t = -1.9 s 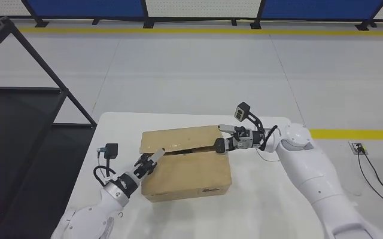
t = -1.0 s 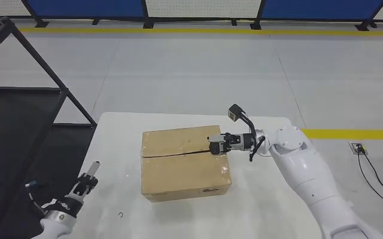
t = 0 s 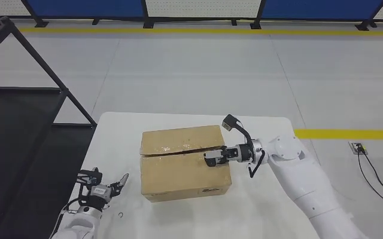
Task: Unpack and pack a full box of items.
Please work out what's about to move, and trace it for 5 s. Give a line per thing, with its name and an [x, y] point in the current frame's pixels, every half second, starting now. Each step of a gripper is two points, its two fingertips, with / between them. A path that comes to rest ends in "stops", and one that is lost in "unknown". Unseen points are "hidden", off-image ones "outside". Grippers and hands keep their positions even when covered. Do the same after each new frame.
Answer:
clear tape strip: [132, 173] [132, 173] [132, 173] [132, 173] [132, 173] [132, 173] [132, 173] [133, 169] [134, 163] [134, 161] [134, 160]
robot's left gripper: [94, 169]/[129, 175] [99, 168]/[134, 177] [99, 167]/[135, 176] [112, 164]/[143, 179] [119, 161]/[148, 178] [106, 158]/[139, 168] [112, 164]/[143, 179] [113, 159]/[145, 171] [100, 159]/[136, 163] [114, 160]/[147, 169] [118, 156]/[149, 165]
robot's right gripper: [206, 155]/[206, 158] [204, 158]/[206, 159] [210, 141]/[209, 148] [212, 137]/[210, 146] [211, 137]/[210, 146] [210, 139]/[210, 147] [210, 139]/[209, 148] stops

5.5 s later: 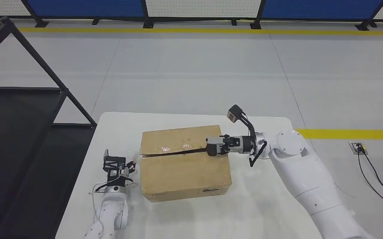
clear tape strip: [135, 158] [132, 157] [128, 154] [124, 152] [120, 149] [129, 147] [143, 149] [158, 152] [166, 155] stops
robot's left gripper: [103, 151]/[138, 153] [84, 152]/[125, 148] [75, 155]/[118, 146] [72, 152]/[118, 143] [73, 149]/[121, 140] [82, 144]/[131, 139] [103, 140]/[151, 139] [124, 135]/[169, 139] [145, 133]/[187, 142] [128, 134]/[174, 139] [90, 151]/[135, 156]
robot's right gripper: [208, 140]/[207, 148] [208, 132]/[210, 141] [209, 133]/[212, 146] [209, 134]/[211, 148] [208, 136]/[210, 149] [208, 135]/[211, 149] [214, 134]/[217, 149] [214, 136]/[217, 151] [214, 136]/[218, 151] [215, 137]/[218, 152] [206, 140]/[209, 152]

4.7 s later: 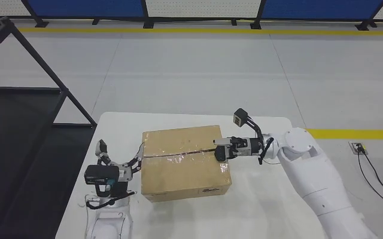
robot's left gripper: [97, 141]/[146, 144] [97, 150]/[140, 155] [71, 157]/[117, 155] [59, 164]/[105, 160] [54, 167]/[100, 162] [48, 170]/[94, 163] [43, 174]/[89, 166] [46, 174]/[91, 166] [51, 171]/[96, 165] [59, 167]/[104, 162] [61, 165]/[106, 162]
robot's right gripper: [215, 141]/[216, 154] [201, 139]/[203, 152] [183, 144]/[191, 156] [171, 155]/[172, 156] [165, 156]/[165, 156] [152, 157]/[152, 157] [144, 159]/[145, 159] [141, 159]/[141, 159] [155, 150]/[155, 151] [166, 150]/[166, 150] [175, 152]/[175, 152]

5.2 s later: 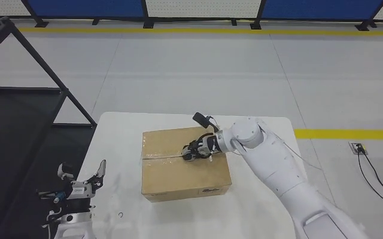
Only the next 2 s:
robot's left gripper: [61, 164]/[107, 161] [65, 162]/[110, 160] [65, 163]/[111, 160] [71, 158]/[117, 156] [67, 157]/[114, 151]
robot's right gripper: [181, 153]/[181, 153] [199, 158]/[199, 158] [207, 150]/[207, 151] [230, 135]/[230, 136] [260, 127]/[251, 137]

